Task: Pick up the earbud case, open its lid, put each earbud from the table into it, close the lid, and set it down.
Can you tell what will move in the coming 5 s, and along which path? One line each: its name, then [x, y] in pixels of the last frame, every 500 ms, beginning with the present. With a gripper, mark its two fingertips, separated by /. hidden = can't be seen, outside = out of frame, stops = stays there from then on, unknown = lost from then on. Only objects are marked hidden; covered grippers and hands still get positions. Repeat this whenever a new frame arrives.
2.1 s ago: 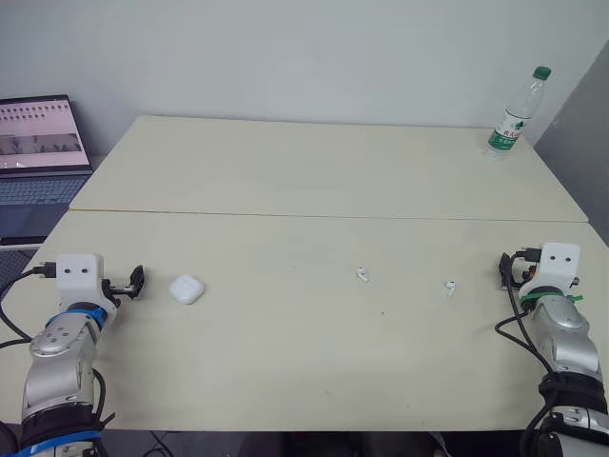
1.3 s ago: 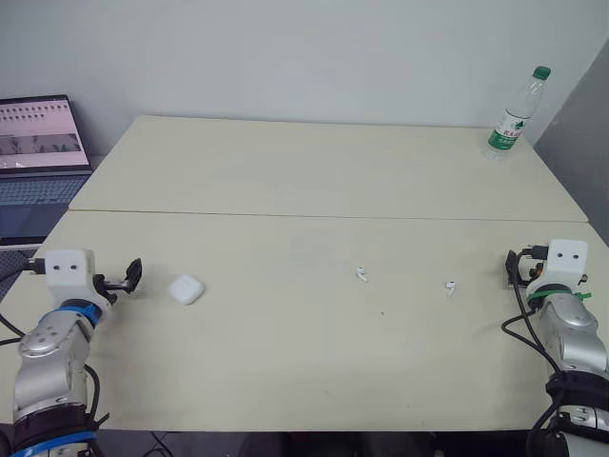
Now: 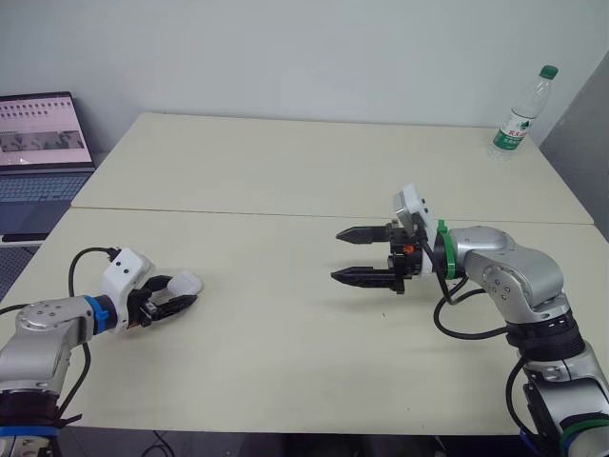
white earbud case: [185, 285] [226, 255] [284, 213] [290, 218] [289, 216] [291, 214] [292, 214] [314, 206] [303, 217] [292, 228] [285, 235]
left gripper: [175, 278]/[198, 297] [218, 244]/[236, 268] [282, 194]/[289, 233] [289, 198]/[290, 238] [288, 197]/[291, 236] [289, 194]/[291, 234] [290, 195]/[292, 234] [282, 191]/[293, 248] [285, 202]/[289, 247] [288, 212]/[285, 246] [287, 220]/[282, 244]
right gripper: [330, 275]/[335, 236] [318, 261]/[328, 227] [283, 236]/[302, 214] [269, 229]/[291, 211] [275, 227]/[292, 215] [274, 231]/[292, 216] [276, 229]/[293, 218] [300, 218]/[313, 209] [292, 229]/[304, 218] [284, 240]/[294, 226] [279, 246]/[288, 231]

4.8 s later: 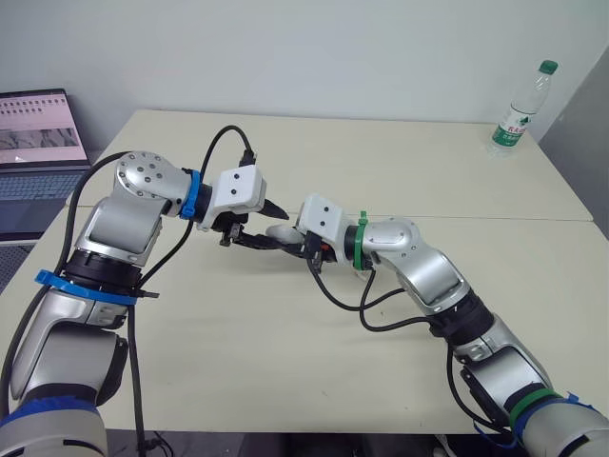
white earbud case: [285, 235] [284, 234] [284, 234] [286, 231] [285, 226] [289, 228] [275, 178] [267, 179] [271, 177] [274, 176] [276, 177]
white earbud: [362, 272] [362, 272] [362, 272] [362, 272] [362, 272] [362, 272] [368, 279] [368, 279] [368, 279] [416, 287] [482, 299]
left gripper: [289, 218]/[283, 246] [284, 223]/[281, 242] [282, 226]/[285, 242] [284, 225]/[290, 240] [284, 221]/[290, 236] [288, 226]/[295, 242] [270, 182]/[285, 188] [262, 184]/[279, 189] [265, 181]/[282, 186] [268, 180]/[285, 185] [271, 181]/[289, 186]
right gripper: [280, 247]/[288, 231] [277, 245]/[288, 229] [291, 242]/[307, 210] [295, 238]/[313, 196] [287, 232]/[306, 191] [301, 220]/[321, 184] [351, 265]/[372, 237] [346, 280]/[369, 258] [351, 276]/[363, 265] [405, 286]/[411, 278] [475, 304]/[478, 292]

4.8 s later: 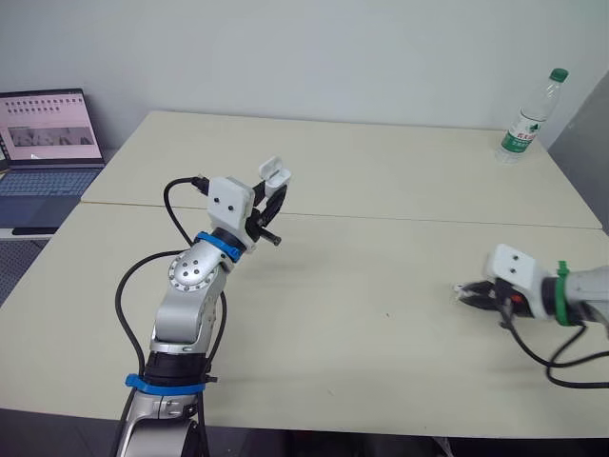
white earbud case: [275, 176] [279, 179] [282, 181] [282, 181] [281, 182] [281, 182] [285, 180] [294, 176] [304, 171] stops
white earbud: [463, 294] [509, 307] [547, 318] [550, 323] [548, 322] [544, 319] [542, 317] hidden hidden hidden hidden
left gripper: [270, 180]/[287, 185] [273, 183]/[291, 187] [276, 185]/[294, 190] [277, 186]/[295, 190] [276, 186]/[293, 190] [276, 187]/[294, 191] [279, 185]/[297, 190] [288, 180]/[305, 187] [297, 176]/[314, 184] stops
right gripper: [458, 298]/[462, 288] [502, 313]/[503, 298] [539, 327]/[538, 307] [547, 333]/[546, 309] [544, 332]/[548, 312] [537, 327]/[541, 312] [498, 296]/[502, 288] [404, 234]/[411, 227] [310, 171]/[320, 166] [293, 168]/[305, 162] [319, 171]/[331, 164]

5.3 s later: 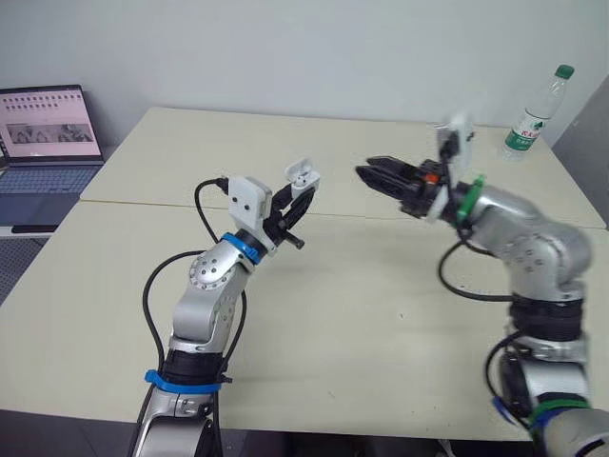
white earbud case: [303, 178] [300, 183] [299, 186] [299, 185] [299, 185] [298, 188] [298, 190] stops
white earbud: [300, 181] [297, 186] [296, 189] [296, 188] [297, 188] [296, 191] [295, 194] stops
white earbud: [459, 292] [459, 292] hidden hidden hidden hidden [481, 316] [481, 317] [476, 318] [488, 321] [551, 340]
left gripper: [296, 182]/[315, 188] [293, 187]/[312, 192] [292, 189]/[311, 195] [293, 189]/[312, 194] [293, 189]/[312, 194] [292, 191]/[311, 197] [291, 194]/[310, 200] stops
right gripper: [355, 169]/[366, 159] [421, 247]/[432, 238] [450, 286]/[463, 277] [446, 285]/[460, 278] [448, 285]/[457, 278] [466, 302]/[466, 289] [484, 318]/[475, 301] [486, 327]/[475, 309] [479, 322]/[473, 312] [493, 320]/[491, 315] [559, 341]/[556, 334]

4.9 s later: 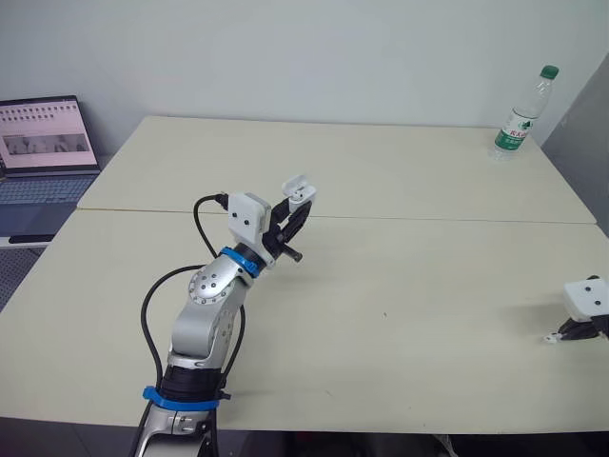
white earbud: [553, 338] [545, 346] [550, 349] [553, 351] [554, 351] [554, 351] [554, 351] [554, 351] [554, 352] stops
right gripper: [560, 339]/[558, 332] [551, 348]/[549, 341] [554, 346]/[550, 334] [554, 334]/[549, 319] [560, 321]/[555, 306] [566, 333]/[562, 324] [557, 351]/[555, 347] [559, 355]/[556, 351] [558, 347]/[555, 343] [555, 349]/[553, 345] [554, 351]/[553, 347]

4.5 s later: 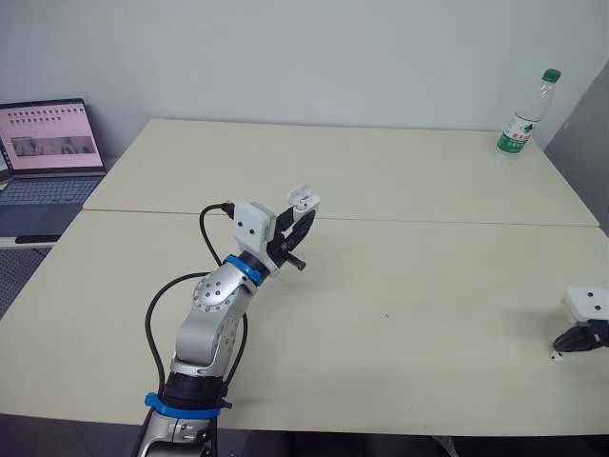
white earbud: [556, 354] [557, 355] [559, 356] [561, 357] [564, 358] [567, 359] [568, 359] [568, 359] [567, 360] [570, 357] [572, 355]
right gripper: [555, 349]/[553, 345] [554, 351]/[553, 347] [554, 354]/[552, 349] [556, 356]/[552, 348] [568, 359]/[551, 336] [580, 362]/[551, 325] [584, 373]/[558, 343] [577, 377]/[558, 355] [568, 371]/[550, 350] [554, 364]/[543, 350] [540, 356]/[536, 350]

